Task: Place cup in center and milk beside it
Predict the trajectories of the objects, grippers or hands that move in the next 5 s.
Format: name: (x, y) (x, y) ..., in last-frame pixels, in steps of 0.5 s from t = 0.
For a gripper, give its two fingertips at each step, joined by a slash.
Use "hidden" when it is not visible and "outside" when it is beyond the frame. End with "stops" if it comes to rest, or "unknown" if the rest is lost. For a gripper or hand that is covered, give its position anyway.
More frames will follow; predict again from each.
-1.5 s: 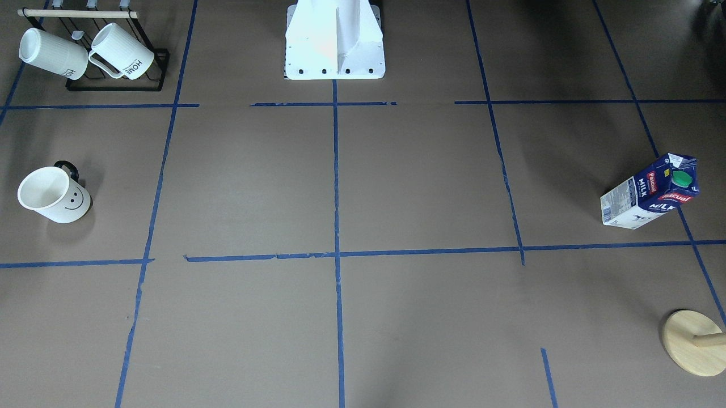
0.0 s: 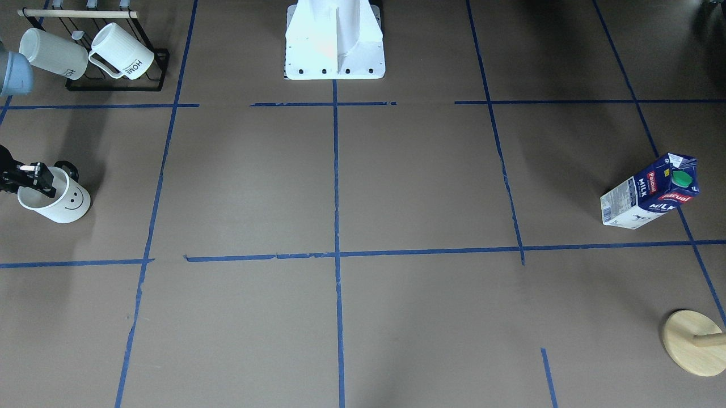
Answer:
white cup with black handle: (54, 193) (110, 194) (221, 202) (315, 210) stops
blue and white milk carton: (649, 192) (649, 192) (649, 192) (649, 192) (649, 192) (649, 192) (649, 192) (649, 192) (626, 197) (574, 208) (523, 219)
robot's left gripper: outside outside outside outside outside outside outside/(697, 180) (710, 184)/(667, 179) (686, 181)/(645, 176) (665, 186)/(641, 183) (558, 205)/(539, 204)
robot's right gripper: (56, 194)/(29, 196) (87, 199)/(85, 200) (244, 193)/(241, 193) (299, 213)/(296, 213) (308, 213)/(297, 212) (266, 212)/(224, 210) (117, 204)/(72, 209) (98, 204)/(53, 210) (98, 209)/(53, 214) (96, 213)/(51, 216) (93, 213)/(48, 217)

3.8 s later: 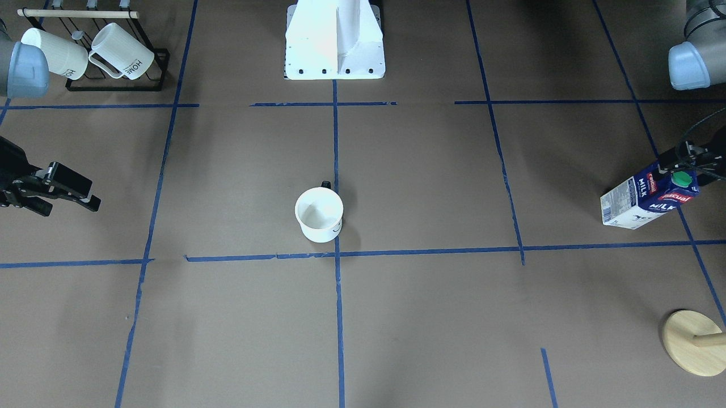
blue and white milk carton: (649, 192) (597, 203) (546, 214) (494, 220) (442, 219) (390, 218) (360, 218) stops
robot's left gripper: (697, 182)/(655, 177) (676, 182)/(641, 178) (633, 199)/(614, 197) (459, 216)/(438, 216) (375, 207)/(354, 208) (368, 203)/(348, 204) (382, 200)/(337, 202) (440, 187)/(386, 184) (594, 189)/(537, 181) outside outside
robot's right gripper: (98, 207)/(53, 212) (97, 212)/(52, 216) (95, 213)/(50, 217) (91, 214)/(46, 217) (91, 214)/(46, 218) (92, 213)/(47, 217) (91, 213)/(46, 217) (43, 219)/outside outside outside outside

